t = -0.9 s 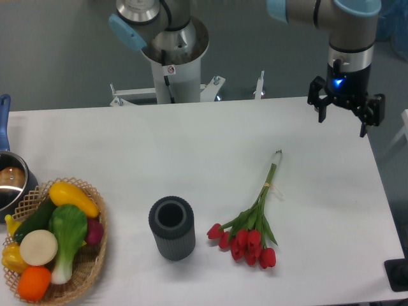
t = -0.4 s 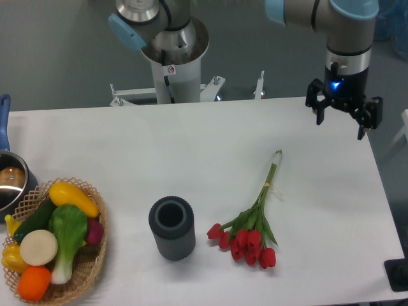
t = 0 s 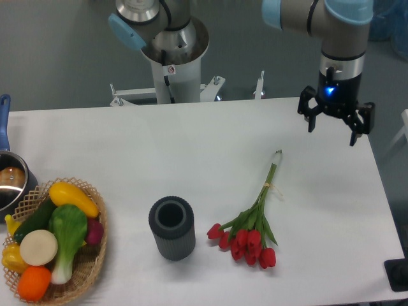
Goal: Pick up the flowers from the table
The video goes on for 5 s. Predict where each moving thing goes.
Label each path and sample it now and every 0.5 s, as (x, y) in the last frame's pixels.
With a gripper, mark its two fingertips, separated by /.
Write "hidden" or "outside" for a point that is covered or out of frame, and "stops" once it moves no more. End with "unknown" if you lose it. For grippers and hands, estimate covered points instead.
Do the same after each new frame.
bouquet of red tulips: (253, 224) (253, 224) (253, 224) (253, 224) (253, 224) (253, 224) (251, 223) (250, 224) (262, 231) (275, 242) (279, 247)
gripper: (350, 142)/(312, 130) (332, 157)/(294, 147) (299, 183)/(266, 170) (282, 190)/(251, 176) (279, 195)/(249, 180) (274, 199)/(246, 185) (268, 198)/(252, 190) (262, 196)/(257, 193) (275, 201)/(270, 199) (288, 211)/(282, 209) (288, 220)/(282, 218)

